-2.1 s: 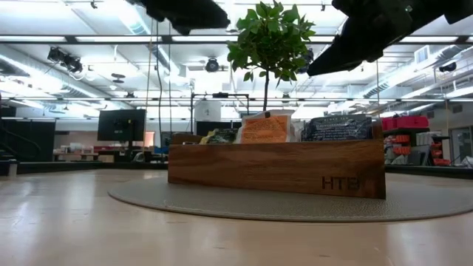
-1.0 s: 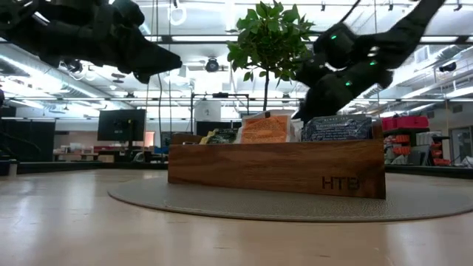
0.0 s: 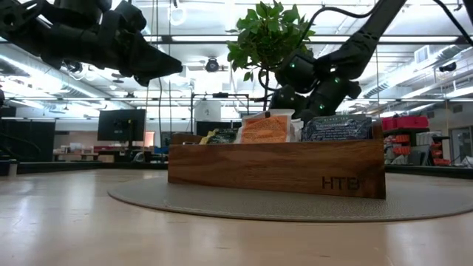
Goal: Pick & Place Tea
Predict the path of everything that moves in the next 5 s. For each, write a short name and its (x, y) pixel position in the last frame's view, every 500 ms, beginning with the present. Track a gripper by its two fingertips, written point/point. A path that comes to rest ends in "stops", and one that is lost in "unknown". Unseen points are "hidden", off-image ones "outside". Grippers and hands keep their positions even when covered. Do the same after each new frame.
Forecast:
yellow tea packet: hidden hidden hidden hidden (245, 112) (237, 96) (227, 74) (227, 71) (227, 73) (226, 76) (215, 67)
robot's left gripper: (182, 68)/(180, 65) (182, 69)/(180, 65) (182, 69)/(180, 65) (182, 69)/(180, 64) (182, 69)/(181, 63) (183, 63)/(183, 54) (186, 71)/(187, 52) (204, 77)/(207, 61) (212, 72)/(212, 69) (210, 70)/(210, 70) (195, 66)/(195, 66)
robot's right gripper: (275, 166)/(272, 167) (277, 176)/(275, 175) (276, 175)/(276, 175) (274, 151)/(274, 151) (271, 125)/(271, 125) (252, 93)/(252, 93) (245, 77)/(245, 77) (244, 75)/(244, 75) (245, 76)/(245, 76) (244, 78)/(245, 80) (285, 51)/(281, 59)

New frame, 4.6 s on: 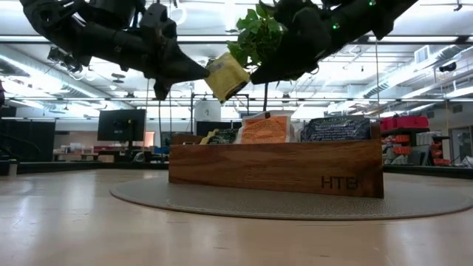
yellow tea packet: (226, 77) (212, 65) (202, 63) (208, 96) (212, 123) (211, 132) (211, 141) stops
robot's left gripper: (208, 73)/(208, 73) (190, 58)/(190, 58) (182, 55)/(182, 55) (195, 84)/(195, 84) (200, 111)/(200, 111) (203, 121)/(202, 120) (203, 122)/(201, 120) (236, 93)/(235, 90) (221, 55)/(219, 50) (181, 69)/(180, 67) (159, 68)/(158, 66)
robot's right gripper: (251, 78)/(251, 81) (295, 47)/(291, 56) (311, 54)/(307, 64) (311, 56)/(307, 65) (312, 59)/(308, 68) (312, 62)/(309, 71) (313, 63)/(309, 72) (311, 56)/(307, 65) (320, 51)/(314, 60) (331, 78)/(327, 86) (338, 93)/(335, 100)

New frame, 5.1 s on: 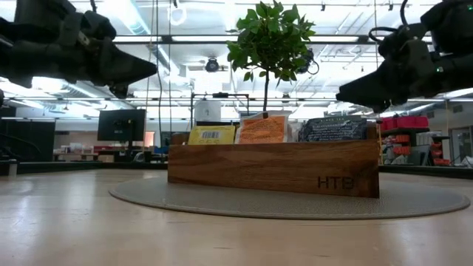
robot's left gripper: (157, 70)/(156, 67) (145, 69)/(144, 66) (131, 59)/(129, 56) (121, 58)/(119, 55) (117, 51)/(115, 48) (118, 49)/(115, 47) (118, 57)/(116, 54) stops
robot's right gripper: (339, 90)/(335, 96) (348, 85)/(343, 91) (356, 90)/(351, 96) (363, 93)/(358, 98) (366, 82)/(360, 89) stops

